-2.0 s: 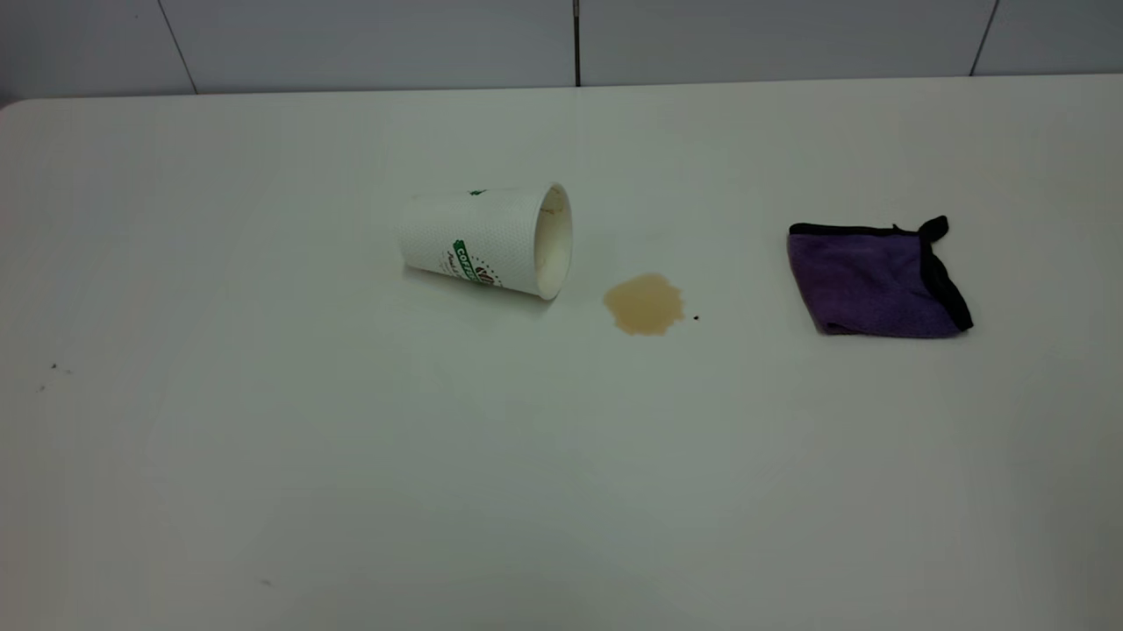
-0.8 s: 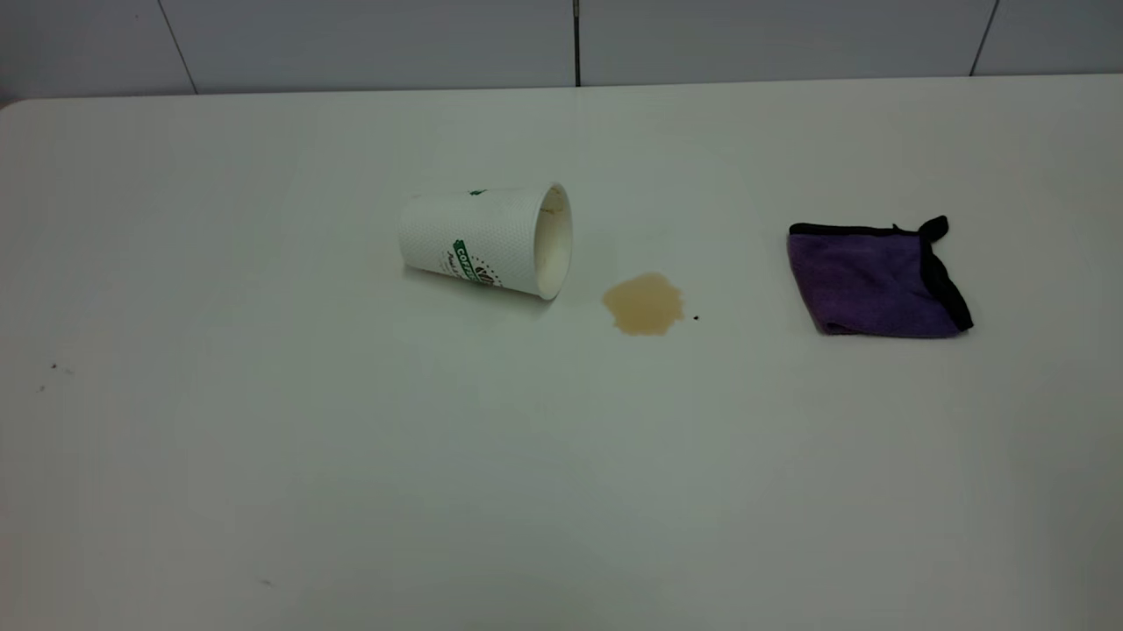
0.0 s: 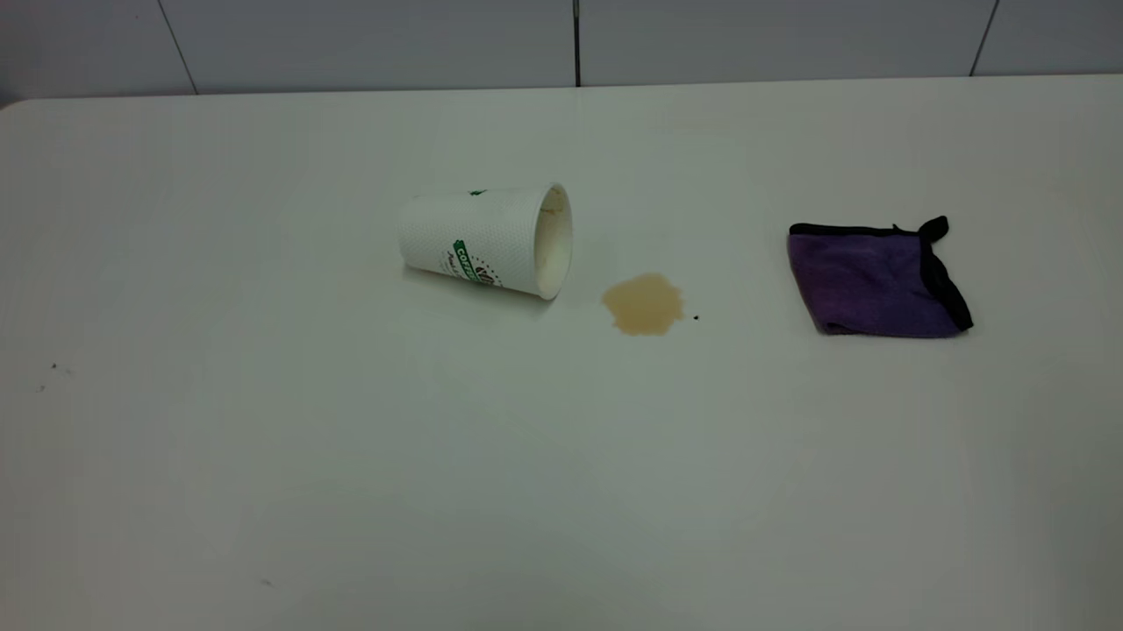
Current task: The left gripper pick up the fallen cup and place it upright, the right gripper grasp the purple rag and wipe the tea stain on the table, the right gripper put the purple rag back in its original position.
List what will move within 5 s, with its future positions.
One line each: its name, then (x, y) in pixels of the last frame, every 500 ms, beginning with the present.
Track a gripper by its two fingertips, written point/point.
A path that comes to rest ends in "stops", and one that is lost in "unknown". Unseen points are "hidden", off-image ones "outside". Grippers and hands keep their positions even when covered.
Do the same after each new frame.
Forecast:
white paper cup: (488, 240) (488, 240) (488, 240) (488, 240) (488, 240) (488, 240) (488, 240) (485, 240) (479, 234) (483, 208) (504, 130)
robot's left gripper: outside outside outside (300, 88)/(368, 106) (509, 141)/(571, 174) (539, 148)/(593, 181) (517, 173)/(566, 208) (502, 172)/(547, 206) (483, 188)/(518, 219) (475, 166)/(475, 166) (480, 73)/(480, 73)

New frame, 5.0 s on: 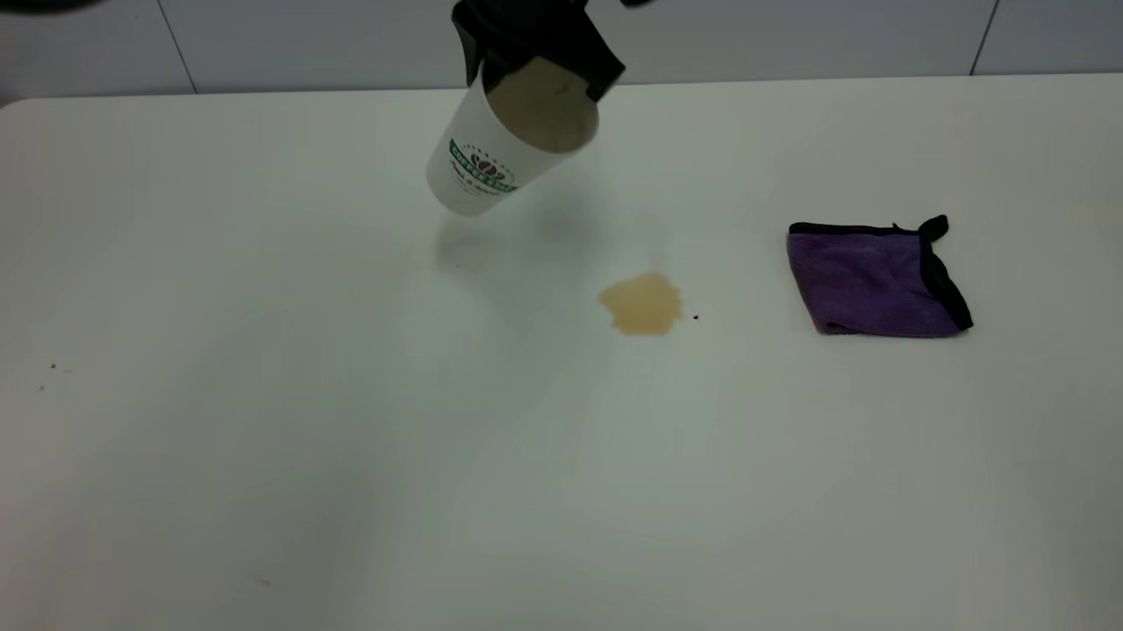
white paper cup: (511, 135) (435, 72) (402, 135) (431, 211) (436, 201) stops
robot's left gripper: (485, 85)/(485, 85) (400, 21)/(400, 21) (384, 111)/(384, 111) (413, 177)/(414, 177) (425, 159)/(426, 160) (424, 159)/(428, 161) (416, 157)/(440, 171) (380, 10)/(413, 24) outside outside outside

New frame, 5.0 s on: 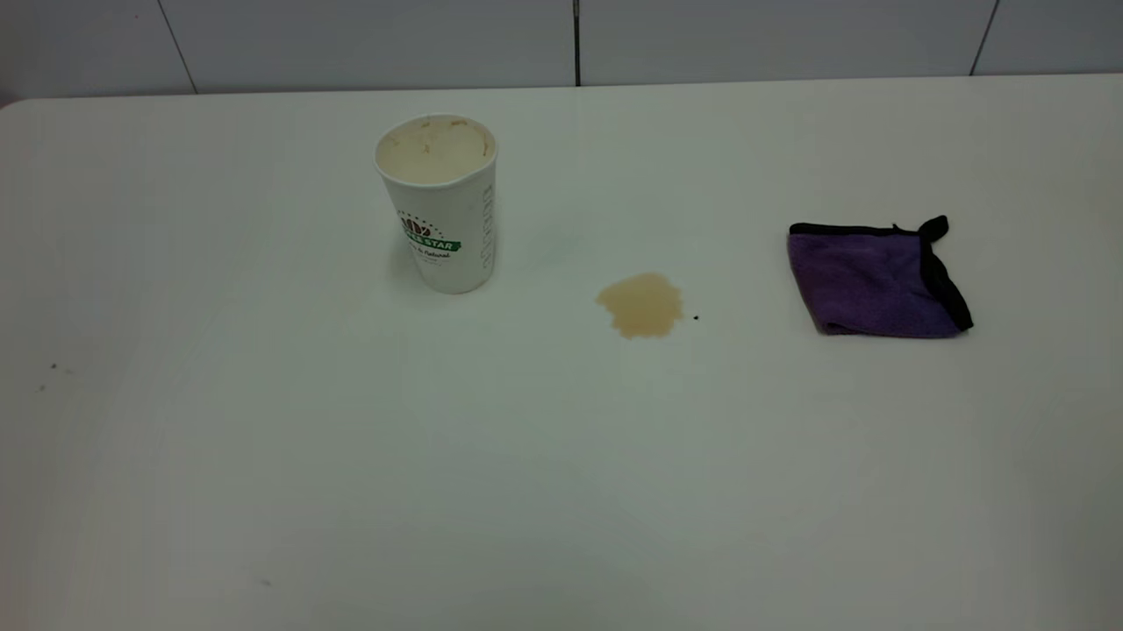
purple rag: (876, 280) (876, 280) (876, 280) (876, 280) (876, 280) (876, 280) (876, 280) (876, 280) (876, 280) (870, 281) (817, 283)
robot's right gripper: outside outside outside outside outside outside (1057, 180)/outside (841, 200)/(911, 198) (822, 221)/(886, 212) (824, 268)/(873, 258) (771, 259)/(775, 258)

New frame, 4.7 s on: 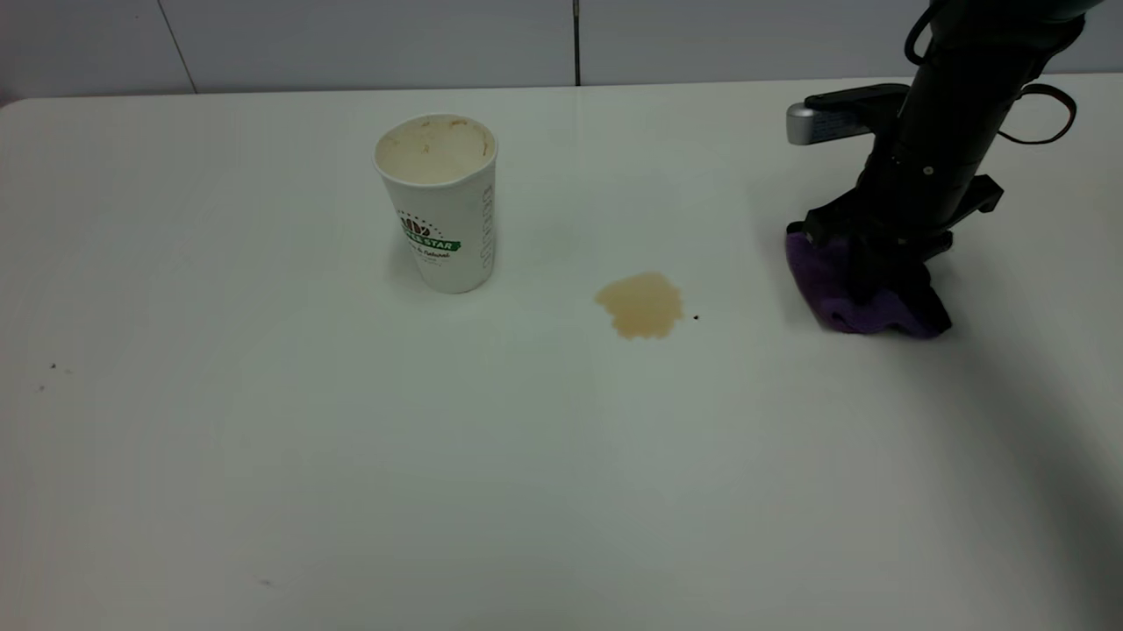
purple rag: (865, 282) (780, 284) (694, 285) (623, 323) (656, 326) (812, 279) (880, 292) (868, 297) stops
robot's right gripper: (836, 263)/(845, 261) (726, 267)/(730, 266) (647, 249)/(650, 248) (559, 327)/(563, 326) (615, 304)/(619, 301) (811, 264)/(815, 263) (827, 284)/(837, 283) (810, 285)/(876, 268) (846, 69)/(915, 54) outside outside

